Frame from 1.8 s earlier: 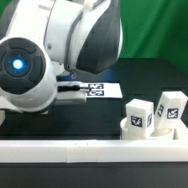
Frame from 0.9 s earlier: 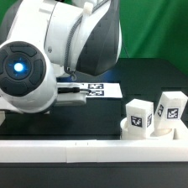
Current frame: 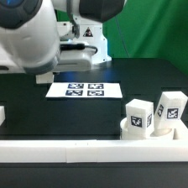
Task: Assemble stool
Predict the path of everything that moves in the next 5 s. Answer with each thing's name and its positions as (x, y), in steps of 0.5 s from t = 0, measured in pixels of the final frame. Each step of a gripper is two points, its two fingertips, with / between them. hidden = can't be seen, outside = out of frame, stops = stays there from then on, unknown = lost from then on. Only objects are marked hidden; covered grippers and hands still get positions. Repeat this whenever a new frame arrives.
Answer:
white tagged stool leg: (46, 72) (78, 64) (105, 59) (118, 61) (131, 62) (133, 78) (133, 79) (138, 75) (139, 82) (134, 93) (139, 95)
gripper: (36, 72)/(52, 72) (71, 65)/(87, 66) (96, 55)/(113, 56) (114, 56)/(131, 56) (123, 53)/(142, 52) (123, 69)/(141, 70) (121, 70)/(139, 70) (128, 67)/(146, 66) (130, 72)/(148, 71) (126, 84)/(143, 83) (130, 86)/(147, 85)

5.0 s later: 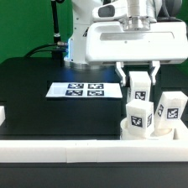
white tagged stool leg: (139, 95) (138, 97) (137, 99) (135, 99) (131, 99) stops
gripper: (130, 86)/(147, 85) (130, 91)/(146, 90) (129, 91)/(146, 91) (123, 91)/(149, 91) (119, 92)/(152, 91) (119, 92)/(152, 91) (114, 88)/(147, 88) (107, 79)/(141, 77) (116, 82)/(150, 78) (111, 87)/(144, 84) (114, 91)/(148, 88)

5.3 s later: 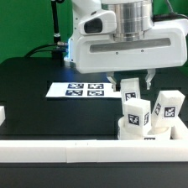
white tagged stool leg: (131, 99) (135, 99) (139, 100) (142, 101) (144, 101) (150, 103) (154, 104) stops
white tagged stool leg: (137, 118) (136, 119) (135, 119) (134, 120) (134, 119) (133, 118) (130, 116) stops
white tagged stool leg: (167, 111) (167, 112) (168, 113) (169, 114) (170, 115) (172, 116) (170, 118) stops
round white stool seat: (145, 130) (144, 130) (144, 131) (145, 132) (146, 132) (148, 132) stops
gripper: (121, 91)/(141, 89) (123, 89)/(140, 90) (130, 91)/(143, 95) (134, 91)/(143, 97) (140, 91)/(145, 97) (149, 92)/(143, 99) (158, 92)/(151, 99) (160, 90)/(148, 102) (164, 71)/(168, 81) (159, 72)/(177, 78) (158, 73)/outside

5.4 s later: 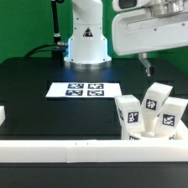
white tagged stool leg: (130, 116) (130, 116) (130, 116) (130, 116) (130, 116) (130, 116) (130, 116) (130, 116) (130, 116) (128, 109) (130, 104)
white tagged stool leg: (170, 118) (170, 118) (170, 118) (170, 118) (170, 118) (170, 118) (170, 118) (170, 118) (170, 119) (161, 120) (150, 118)
round white stool seat: (148, 132) (148, 132) (148, 132) (148, 132) (148, 132) (148, 132) (148, 132) (148, 132) (148, 132) (148, 130) (147, 128)
gripper: (156, 75)/outside (157, 76)/outside (156, 78)/(178, 70) (153, 80)/(165, 73) (156, 89)/(171, 82) (150, 92)/(165, 84) (147, 99)/(163, 90) (148, 97)/(161, 92) (146, 97)/(162, 95) (146, 96)/(164, 96) (149, 95)/(164, 97)

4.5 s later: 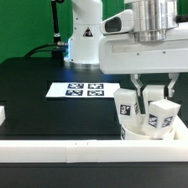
white tagged stool leg: (154, 105) (155, 105) (159, 106) (161, 107) (163, 109) stops
white tagged stool leg: (128, 109) (130, 104) (136, 104) (138, 104) stops
white tagged stool leg: (161, 120) (150, 118) (141, 117) (139, 119) (140, 120) stops
gripper: (146, 96)/(164, 96) (149, 95)/(164, 97) (151, 95)/(162, 98) (159, 97)/(161, 100) (165, 96)/(162, 100) (168, 90)/(167, 97) (163, 80)/(186, 82) (159, 80)/outside (159, 82)/outside (165, 87)/outside (164, 88)/(186, 82)

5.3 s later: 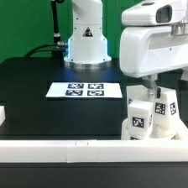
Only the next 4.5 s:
white tagged stool leg: (164, 109) (165, 109) (167, 110) (167, 110) (168, 111) (171, 112) (173, 113) stops
white tagged stool leg: (138, 104) (138, 104) (139, 104) (141, 104) (143, 104) stops
white tagged stool leg: (140, 120) (140, 120) (139, 120) (138, 120) (136, 119) stops
gripper: (157, 96)/(181, 89) (156, 103)/(180, 96) (160, 101)/(176, 99) (159, 101)/(179, 102) (160, 101)/(176, 103) (165, 100)/(176, 104) (179, 101)/(176, 105) (179, 95)/(180, 104) (180, 85)/outside (175, 86)/outside

